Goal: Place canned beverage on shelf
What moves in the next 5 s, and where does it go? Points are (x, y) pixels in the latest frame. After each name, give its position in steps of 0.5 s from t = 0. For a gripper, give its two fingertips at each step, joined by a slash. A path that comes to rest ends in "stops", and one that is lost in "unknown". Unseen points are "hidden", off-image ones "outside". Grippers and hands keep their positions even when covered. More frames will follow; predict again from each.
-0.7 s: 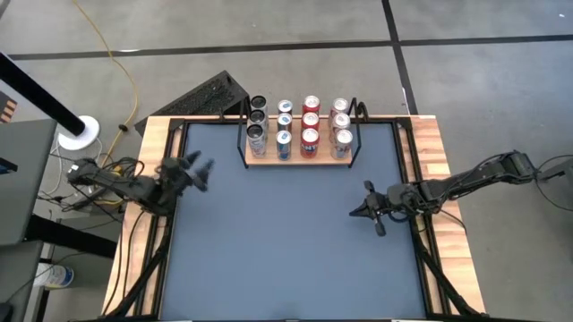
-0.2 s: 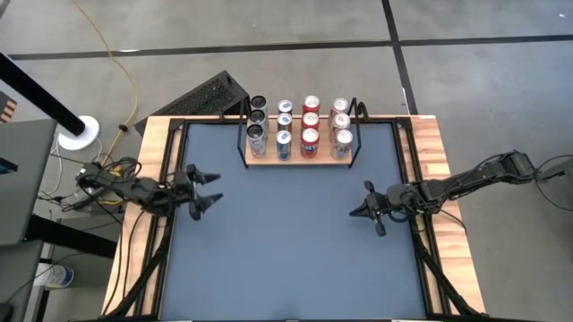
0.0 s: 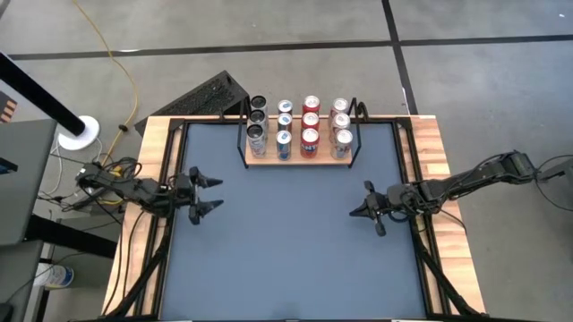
robot's left gripper: (222, 183)/(223, 201) (221, 173)/(225, 191) stops
robot's right gripper: (350, 214)/(350, 214) (350, 214)/(350, 214) (350, 215)/(350, 214) (350, 215)/(350, 214) (350, 215)/(350, 215) (348, 203)/(348, 203) (357, 204)/(357, 204) stops

